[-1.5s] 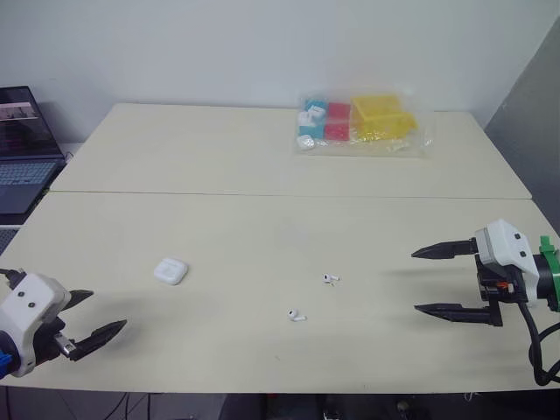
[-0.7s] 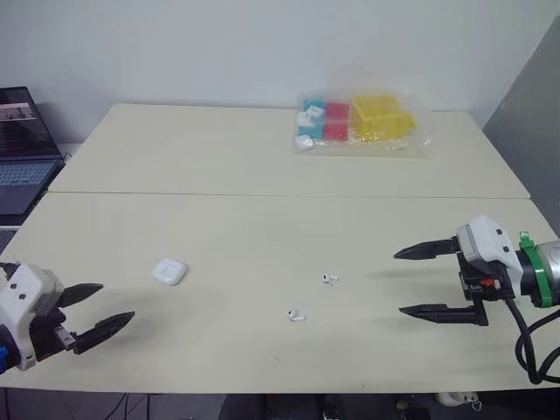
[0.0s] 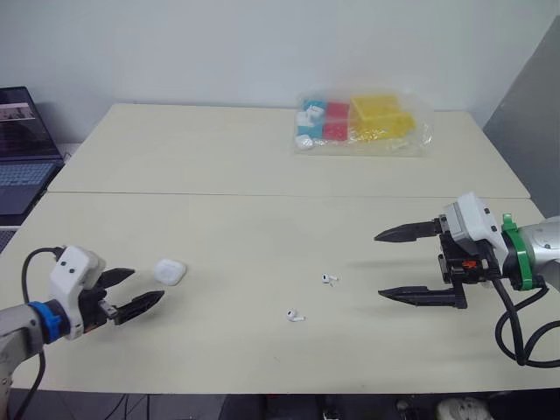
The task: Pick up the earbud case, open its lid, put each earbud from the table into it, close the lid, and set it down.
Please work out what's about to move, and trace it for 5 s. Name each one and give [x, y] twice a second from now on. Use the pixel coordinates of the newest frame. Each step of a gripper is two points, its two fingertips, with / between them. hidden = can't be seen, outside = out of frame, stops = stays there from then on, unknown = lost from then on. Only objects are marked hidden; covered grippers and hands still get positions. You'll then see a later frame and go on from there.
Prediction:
white earbud case: [171, 271] [171, 271] [172, 270] [211, 269] [255, 264] [304, 256] [307, 255] [311, 255] [315, 254] [322, 256] [331, 260]
left gripper: [135, 271]/[165, 291] [147, 266]/[175, 283] [160, 260]/[186, 276] [204, 257]/[224, 278] [252, 250]/[265, 279] [305, 238]/[311, 275] [305, 239]/[310, 278] [300, 240]/[307, 281] [294, 242]/[304, 284] [301, 241]/[311, 284] [316, 239]/[326, 282]
right gripper: [374, 239]/[378, 292] [363, 235]/[370, 289] [353, 231]/[361, 286] [356, 230]/[359, 282] [348, 236]/[343, 276] [324, 250]/[305, 268] [315, 253]/[299, 267] [318, 254]/[305, 266] [322, 254]/[311, 265] [328, 255]/[320, 267] [336, 255]/[331, 270]

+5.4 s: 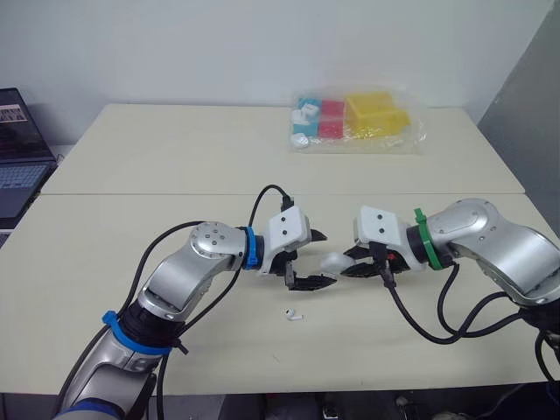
white earbud case: [338, 263] [336, 264] [335, 266] [328, 247] [328, 246] [328, 250] [328, 255] [328, 257] [327, 256] [328, 256] [312, 253]
left gripper: [327, 238]/[337, 280] [329, 253]/[337, 275] [328, 258]/[335, 276] [323, 244]/[332, 257] [323, 243]/[332, 255] [323, 246]/[332, 260] [323, 251]/[331, 265] [323, 253]/[332, 266] [323, 251]/[332, 265] [322, 254]/[331, 268] [304, 254]/[314, 267]
right gripper: [342, 255]/[339, 273] [341, 255]/[339, 274] [342, 254]/[344, 282] [357, 223]/[360, 266] [337, 212]/[337, 259] [329, 211]/[329, 257] [330, 209]/[330, 257] [332, 215]/[332, 260] [330, 219]/[332, 263] [332, 213]/[331, 257] [332, 216]/[329, 259]

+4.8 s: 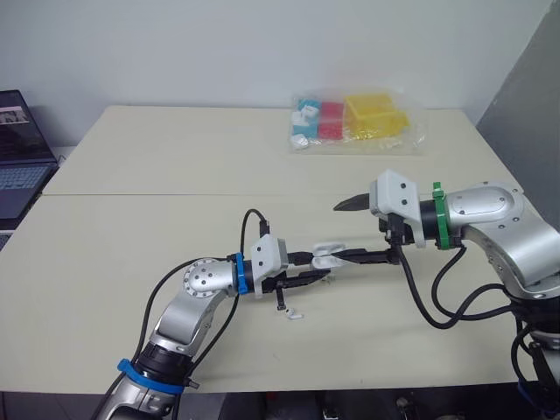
white earbud case: [329, 256] [286, 248] [242, 240] [245, 241] [252, 244] [254, 249] [255, 253] [256, 257] [256, 260] [263, 254] [276, 244]
white earbud: [330, 278] [330, 278] [330, 278] [330, 278] [333, 281] [421, 306] [427, 310] [428, 311] [428, 311] [402, 287] [360, 248]
left gripper: [321, 256]/[331, 270] [280, 250]/[290, 261] [238, 244]/[248, 252] [241, 246]/[251, 254] [248, 248]/[258, 256] [249, 254]/[260, 262] [250, 257]/[260, 266] [251, 261]/[261, 270] [251, 263]/[261, 272] [259, 257]/[268, 266] [271, 247]/[281, 256]
right gripper: [333, 209]/[331, 254] [330, 227]/[326, 267] [326, 244]/[322, 280] [320, 262]/[318, 290] [328, 276]/[326, 286] [414, 299]/[416, 312] [416, 293]/[423, 319] [419, 291]/[423, 318] [421, 295]/[424, 318] [396, 275]/[397, 294] [354, 238]/[353, 254]

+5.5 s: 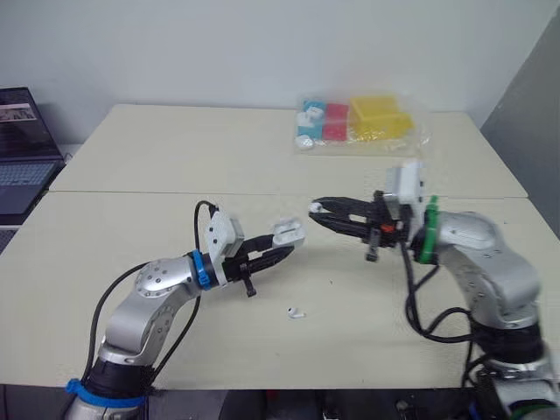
white earbud case: [289, 234] [297, 221] [297, 217] [297, 216] [284, 210] [263, 210] [255, 215] [256, 218] [257, 220] [258, 220] [259, 225]
white earbud: [318, 208] [300, 199] [304, 208] [304, 212] [291, 207] [271, 207] [264, 212] [264, 215] [265, 217] [266, 218] [267, 222]
white earbud: [296, 315] [296, 315] [296, 315] [296, 315] [296, 315] [296, 315] [295, 314] [308, 314] [385, 317] [417, 319] [420, 320]
left gripper: [283, 237]/[294, 247] [292, 225]/[304, 234] [292, 221]/[305, 230] [292, 221]/[305, 230] [279, 214]/[292, 222] [259, 214]/[272, 221] [251, 219]/[264, 226] [251, 222]/[264, 229] [253, 224]/[266, 231] [254, 225]/[266, 232] [255, 229]/[267, 236]
right gripper: [312, 201]/[309, 213] [297, 192]/[291, 203] [304, 200]/[298, 212] [307, 200]/[297, 222] [329, 214]/[320, 242] [313, 269]/[310, 298] [290, 302]/[290, 324] [299, 308]/[299, 319] [374, 312]/[378, 324] [404, 306]/[411, 327] [411, 309]/[416, 327]

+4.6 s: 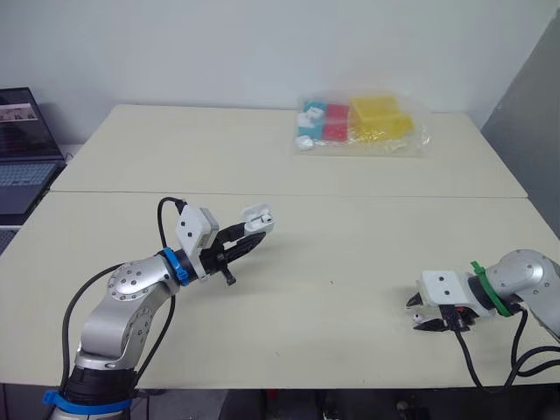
white earbud case: [258, 220] [259, 226] [261, 231] [262, 231] [264, 230] [279, 222] [293, 211] [296, 206] stops
white earbud: [266, 218] [268, 223] [270, 228] [271, 228] [272, 227] [288, 219] hidden hidden hidden hidden [307, 205]
white earbud: [420, 320] [420, 319] [421, 318] [419, 314] [418, 310] [355, 257] [297, 207] [287, 198] [289, 200] [291, 204] [294, 209]
left gripper: [254, 225]/[266, 232] [255, 230]/[268, 237] [257, 234]/[270, 241] [259, 234]/[271, 241] [260, 233]/[272, 240] [275, 225]/[288, 233] [289, 215]/[301, 224] [291, 211]/[304, 221] stops
right gripper: [406, 305]/[413, 328] [412, 309]/[417, 327] [417, 313]/[421, 325] [415, 309]/[417, 321] [412, 304]/[414, 317] [351, 250]/[349, 264] [295, 199]/[290, 212] [286, 191]/[279, 202] [288, 194]/[281, 205] [291, 195]/[281, 213] [308, 179]/[296, 204]

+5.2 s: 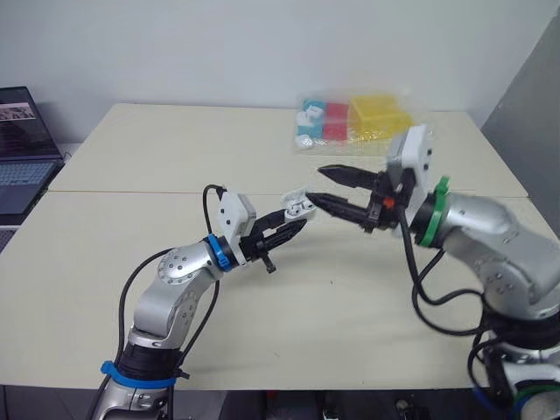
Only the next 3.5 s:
white earbud case: [298, 206] [312, 219] [310, 228] [309, 237] [307, 246] [300, 253] [292, 252] [294, 253]
white earbud: [307, 205] [320, 218] hidden hidden hidden hidden hidden hidden
white earbud: [295, 210] [305, 222] hidden hidden hidden hidden hidden hidden
left gripper: [294, 211]/[307, 220] [305, 222]/[318, 232] [304, 229]/[316, 239] [303, 237]/[315, 246] [302, 245]/[312, 254] [295, 254]/[307, 261] [270, 253]/[291, 271] [235, 249]/[249, 283]
right gripper: [318, 169]/[305, 194] [329, 186]/[327, 191] [330, 200]/[328, 205] [330, 214]/[329, 218] [333, 230]/[332, 234] [343, 249]/[342, 253] [345, 250]/[344, 262] [350, 227]/[347, 276]

